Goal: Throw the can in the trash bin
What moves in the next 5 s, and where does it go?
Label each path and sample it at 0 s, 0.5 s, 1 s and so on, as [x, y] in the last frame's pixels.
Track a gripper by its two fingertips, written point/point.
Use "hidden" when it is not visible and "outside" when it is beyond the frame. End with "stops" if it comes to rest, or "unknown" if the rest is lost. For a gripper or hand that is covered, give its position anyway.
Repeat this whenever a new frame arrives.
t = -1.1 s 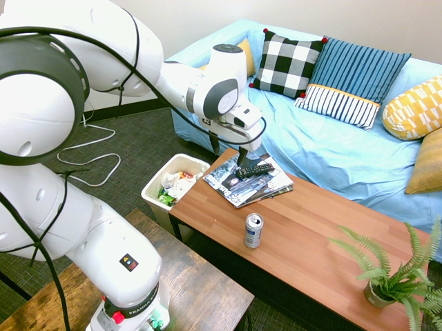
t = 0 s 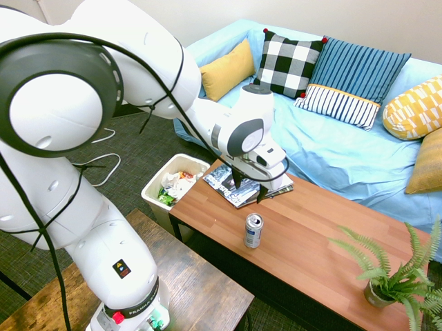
silver drink can: [253, 231] [253, 231] [253, 231] [253, 231] [253, 231] [249, 218] [242, 201] [236, 184] [214, 149] [192, 137] [180, 139]
gripper: [260, 201]/[241, 188] [262, 222]/[245, 207] [261, 231]/[245, 216] [262, 240]/[246, 224] [259, 241]/[244, 225] [259, 241]/[243, 225] [256, 237]/[245, 227] [248, 205]/[239, 198] [219, 151]/[209, 147] [198, 137]/[189, 133] [182, 137]/[173, 134]

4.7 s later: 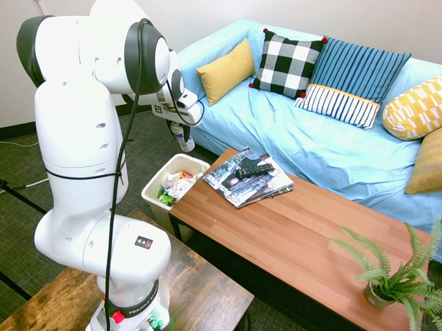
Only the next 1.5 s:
silver drink can: [182, 136] [178, 141] [174, 147] [171, 151]
gripper: [187, 140]/[178, 137] [177, 141]/[169, 139] [173, 156]/[165, 154] [176, 155]/[165, 153]

